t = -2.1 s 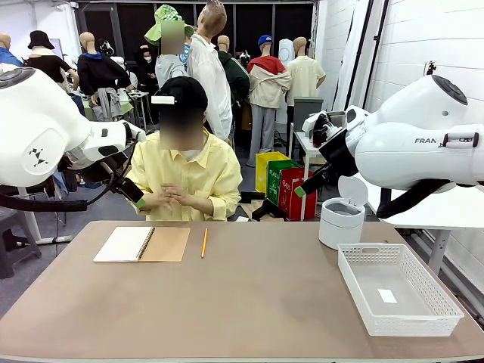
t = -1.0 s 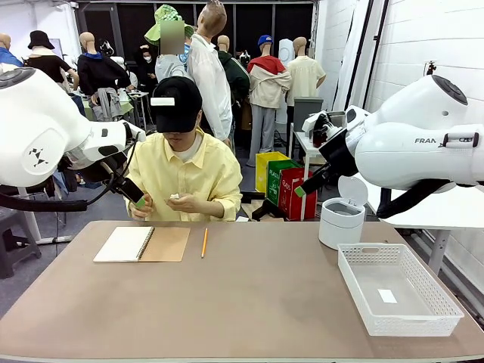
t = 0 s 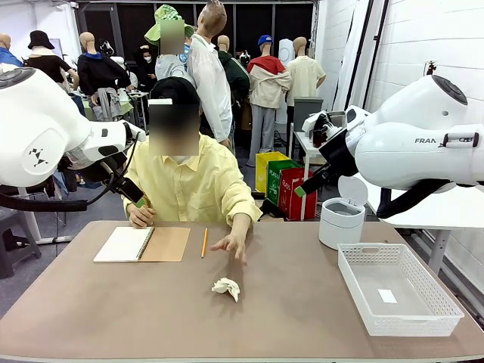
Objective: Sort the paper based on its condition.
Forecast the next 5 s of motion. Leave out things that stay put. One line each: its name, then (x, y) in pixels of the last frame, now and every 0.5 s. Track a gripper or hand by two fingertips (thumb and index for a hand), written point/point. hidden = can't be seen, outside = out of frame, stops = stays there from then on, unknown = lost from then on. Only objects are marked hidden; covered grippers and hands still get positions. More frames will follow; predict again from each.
orange pencil: (204, 243) (205, 242) (204, 236) (179, 216) (147, 209) (114, 203) (110, 217) (112, 229) (115, 233) (117, 234) (118, 235)
hand on the left: (154, 212)/(152, 220) (156, 208)/(153, 218) (155, 208)/(153, 217) (154, 210)/(152, 219) (138, 211)/(135, 217) (121, 211)/(118, 216) (122, 227)/(122, 233) (125, 241)/(128, 248) (127, 245)/(130, 251) stops
hand on the right: (211, 248)/(228, 252) (196, 233)/(214, 237) (201, 230)/(207, 234) (182, 215)/(184, 222) (166, 219)/(165, 229) (150, 222)/(147, 236) (148, 222)/(141, 242) (149, 223)/(138, 247) (148, 225)/(135, 251) stops
robot's right gripper: (317, 179)/(298, 193) (317, 179)/(298, 193) (316, 179)/(297, 193) (293, 179)/(278, 196) (265, 199)/(253, 218) (263, 203)/(251, 223) (259, 207)/(247, 227) (246, 225)/(235, 245) (236, 246)/(225, 268) (237, 255)/(228, 278) (237, 255)/(228, 278)

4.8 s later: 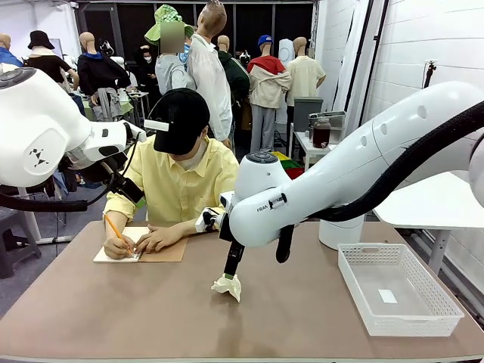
crumpled white paper: (228, 286) (228, 286) (228, 286) (228, 286) (228, 286) (229, 285) (235, 280) (258, 259) (289, 232) (299, 224) (305, 219)
robot's right gripper: (237, 255)/(228, 277) (237, 262)/(228, 284) (233, 269)/(225, 291) (234, 270)/(227, 292) (233, 274)/(225, 296) (232, 279)/(226, 294) (230, 282)/(228, 288) (257, 261)/(255, 265) (293, 231)/(291, 235) (292, 231)/(290, 235) (306, 219)/(303, 224)

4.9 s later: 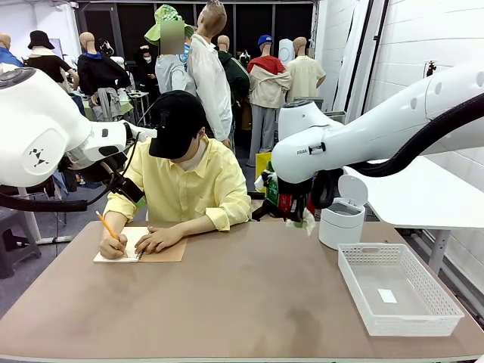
crumpled white paper: (302, 221) (317, 210) (333, 200) (343, 194) (343, 194) (343, 200) (343, 206) (343, 208) (344, 208) hidden hidden
orange pencil: (112, 234) (111, 234) (110, 234) (109, 234) (107, 234) (107, 233) (107, 232) (106, 233) (105, 233) (105, 232) (101, 233)
hand on the left: (124, 247)/(123, 253) (123, 247)/(122, 253) (122, 247)/(120, 253) (120, 247)/(119, 253) (119, 247)/(118, 253) (118, 246)/(117, 253) (117, 245)/(116, 253) (117, 245)/(115, 253) (116, 246)/(114, 253) stops
robot's right gripper: (299, 225)/(297, 229) (329, 198)/(326, 202) (339, 188)/(337, 193) (341, 190)/(338, 195) (341, 190)/(338, 195) (343, 195)/(340, 200) (344, 202)/(342, 207) (346, 203)/(343, 207) (347, 200)/(342, 210) (348, 184)/(337, 205) (348, 181)/(337, 202)

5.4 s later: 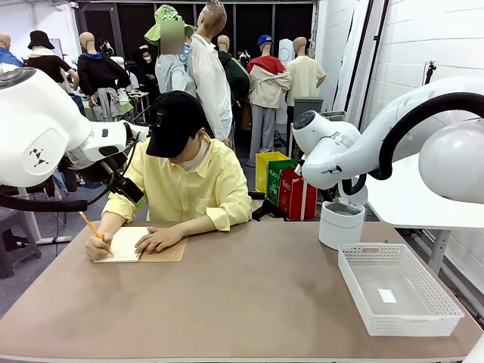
robot's right gripper: (348, 181)/(337, 202) (348, 181)/(337, 202) (337, 175)/(325, 194) (312, 178)/(300, 195) (310, 187)/(296, 205) (310, 186)/(296, 203) (308, 188)/(291, 202) (309, 197)/(291, 209) stops

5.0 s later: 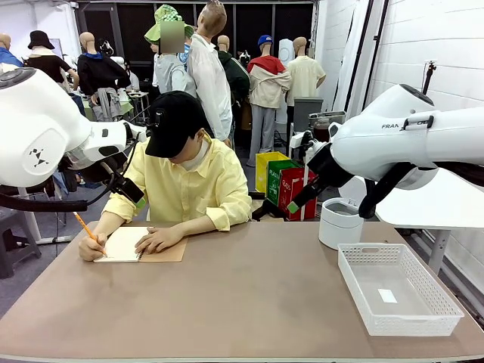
orange pencil: (91, 234) (90, 234) (88, 234) (89, 234) (88, 235) (107, 231) (126, 227) (142, 226) (170, 234) (200, 246) (200, 246)
hand on the left: (104, 248)/(102, 255) (102, 248)/(101, 255) (100, 247)/(98, 254) (100, 247)/(98, 254) (98, 247)/(96, 255) (108, 237)/(104, 244) (119, 227)/(113, 233) (135, 226)/(129, 231) (140, 236)/(135, 244) (133, 251)/(128, 263) (133, 249)/(128, 257)
hand on the right: (147, 228)/(135, 251) (147, 228)/(135, 251) (147, 228)/(135, 251) (147, 228)/(135, 251) (147, 228)/(135, 251) (149, 224)/(141, 243) (150, 221)/(146, 235) (153, 220)/(153, 230) (171, 230)/(175, 234) (195, 243)/(202, 245) (194, 244)/(202, 246)
robot's right gripper: (308, 198)/(290, 210) (299, 189)/(282, 204) stops

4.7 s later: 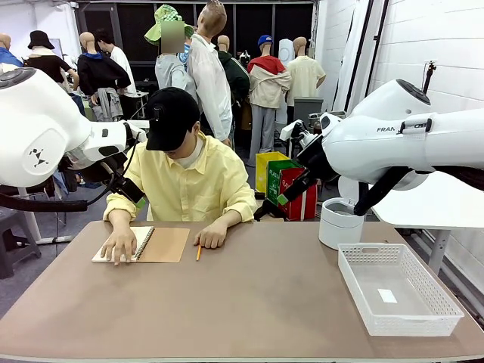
flat white paper sheet: (123, 244) (124, 243) (128, 241) (134, 233) (140, 224) (146, 216) (153, 207) (159, 198) (161, 198) (163, 198) (165, 196)
hand on the left: (134, 252)/(129, 262) (133, 247)/(127, 253) (137, 242)/(129, 257) (151, 230)/(143, 245) (165, 219)/(158, 233) (175, 207)/(169, 220) (178, 194)/(174, 204) (181, 181)/(179, 189) (168, 183)/(167, 190) (154, 185)/(154, 192) (148, 185)/(149, 196)
hand on the right: (194, 244)/(202, 246) (194, 244)/(203, 246) (152, 236)/(147, 256) (151, 238)/(145, 255) (150, 239)/(143, 255) (149, 241)/(142, 255) (149, 241)/(142, 255) (150, 241)/(142, 255) (164, 225)/(156, 236) (178, 208)/(171, 217) (182, 202)/(178, 207)

